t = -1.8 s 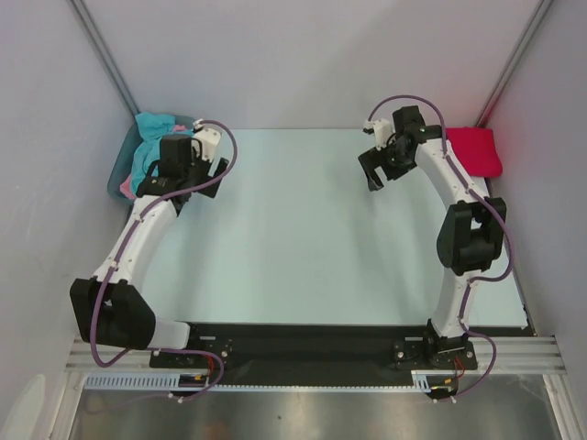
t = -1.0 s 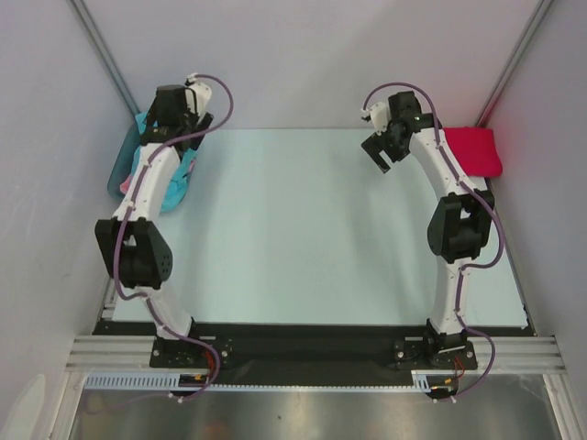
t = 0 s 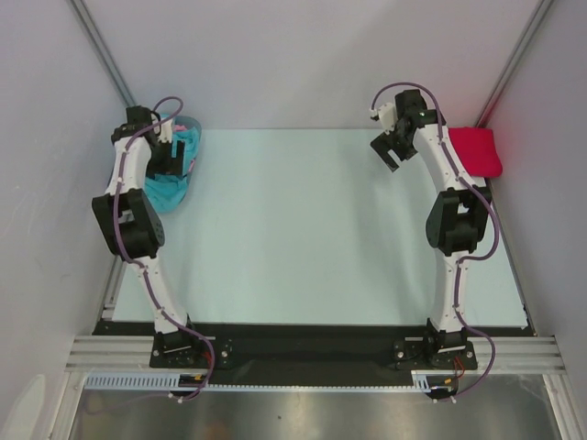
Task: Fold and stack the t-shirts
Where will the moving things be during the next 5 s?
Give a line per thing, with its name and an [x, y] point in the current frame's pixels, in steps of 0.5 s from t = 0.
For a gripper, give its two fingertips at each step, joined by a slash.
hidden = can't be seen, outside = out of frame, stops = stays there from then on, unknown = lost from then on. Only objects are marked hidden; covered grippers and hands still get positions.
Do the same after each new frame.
turquoise t-shirt: [160, 165] [162, 167] [210, 156] [254, 170] [274, 224] stops
robot's left gripper: [156, 178]/[182, 178] [165, 177]/[165, 177] [178, 131]/[178, 131] [250, 124]/[255, 131] [246, 149]/[264, 167] [222, 170]/[243, 186] [213, 169]/[236, 185] [230, 163]/[252, 180] [254, 183]/[267, 202] [260, 234]/[267, 250] [258, 247]/[266, 261]
robot's right gripper: [393, 168]/[416, 150] [396, 169]/[419, 151] [391, 173]/[414, 155] [389, 173]/[411, 155] [394, 167]/[417, 149] [349, 199]/[364, 182] [336, 205]/[349, 186] [336, 175]/[353, 153] [343, 167]/[361, 146] [370, 159]/[390, 139] [367, 158]/[387, 138]

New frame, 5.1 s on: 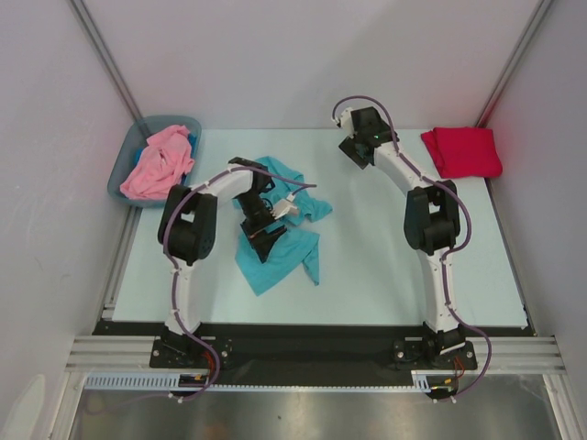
turquoise t-shirt: [274, 224] [269, 219] [262, 218] [252, 208] stops
robot's left gripper: [255, 248]/[264, 262] [221, 247]/[230, 268] [195, 233]/[202, 259] [168, 198]/[177, 224] [176, 185]/[196, 207] [192, 177]/[213, 199] [193, 176]/[214, 198] [195, 173]/[216, 195] [196, 172]/[217, 194] [197, 170]/[217, 193] [197, 166]/[217, 189]
robot's right gripper: [367, 158]/[387, 137] [365, 159]/[384, 139] [360, 161]/[380, 142] [346, 172]/[366, 154] [317, 182]/[330, 166] [315, 207]/[327, 190] [321, 217]/[332, 201] [322, 220]/[328, 208] [325, 218]/[327, 213] [330, 208]/[330, 208] [386, 199]/[386, 199]

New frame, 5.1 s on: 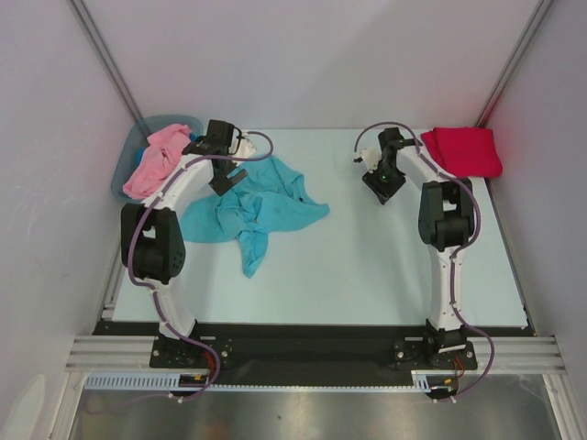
turquoise t-shirt: [251, 208] [251, 208] [251, 208] [251, 208] [264, 208] [294, 208] [313, 209] stops
robot's left gripper: [198, 165]/[217, 189] [198, 170]/[217, 193] [198, 170]/[216, 194] [200, 170]/[218, 194] [204, 172]/[223, 195] [208, 171]/[226, 194] [210, 173]/[227, 197] [220, 172]/[236, 196] [232, 178]/[248, 198] [239, 191]/[248, 202] [244, 198]/[252, 208]
robot's right gripper: [381, 203]/[389, 196] [339, 199]/[350, 190] [324, 210]/[334, 198] [322, 211]/[325, 207] [337, 207]/[337, 207] [398, 213]/[398, 213] [409, 227]/[409, 227] [382, 180]/[393, 169] [352, 187]/[361, 179] stops

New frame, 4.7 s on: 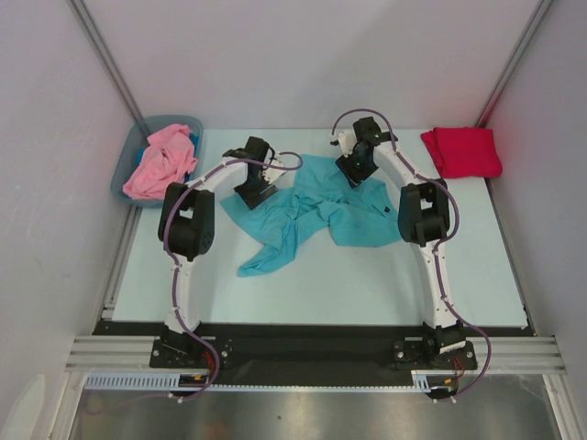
robot's left gripper: [239, 193]/[252, 209] [250, 205]/[251, 206] [249, 205]/[249, 205] [224, 195]/[224, 195] [226, 180]/[226, 180] [246, 167]/[246, 167] [237, 135]/[247, 160] [238, 162]/[246, 191] [252, 189]/[254, 217] [256, 205]/[256, 234] [255, 216]/[254, 243]
robot's right gripper: [351, 187]/[361, 178] [352, 187]/[362, 179] [353, 187]/[363, 178] [365, 183]/[375, 174] [375, 179]/[385, 171] [407, 176]/[419, 169] [392, 177]/[411, 164] [388, 222]/[397, 204] [385, 227]/[391, 208] [380, 229]/[385, 211] [380, 225]/[387, 208]

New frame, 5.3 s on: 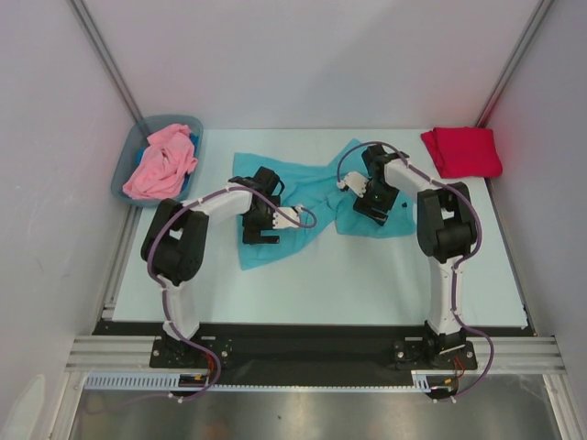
turquoise t-shirt: [317, 200] [319, 201] [315, 203] [312, 205] [310, 206] stops
robot's left gripper: [255, 217]/[253, 244] [249, 219]/[246, 246] [234, 221]/[229, 247] [212, 221]/[209, 247] [204, 220]/[201, 245] [200, 209]/[200, 235] [222, 188]/[224, 216] [224, 171]/[232, 198] [227, 163]/[237, 188] [228, 160]/[239, 184] [223, 156]/[234, 178]
robot's right gripper: [382, 224]/[389, 208] [401, 227]/[409, 212] [409, 230]/[417, 215] [412, 232]/[420, 218] [419, 233]/[427, 219] [417, 226]/[426, 210] [381, 216]/[384, 206] [377, 181]/[377, 181] [380, 180]/[380, 180] [387, 178]/[387, 178] [388, 178]/[388, 178]

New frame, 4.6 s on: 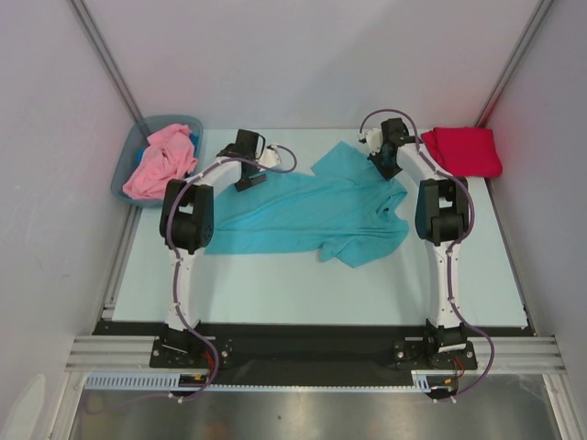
robot's left gripper: [228, 160]/[238, 184] [220, 156]/[231, 178] [211, 158]/[222, 180] [210, 156]/[221, 180] stops
robot's right gripper: [388, 178]/[388, 178] [389, 178]/[389, 178] [400, 173]/[400, 173] [401, 173]/[403, 171] [388, 167]/[388, 167] [378, 135]/[378, 135] [380, 156]/[393, 147] [387, 175]/[387, 175] [391, 180]/[391, 180] [388, 177]/[396, 172] [377, 180]/[385, 175]

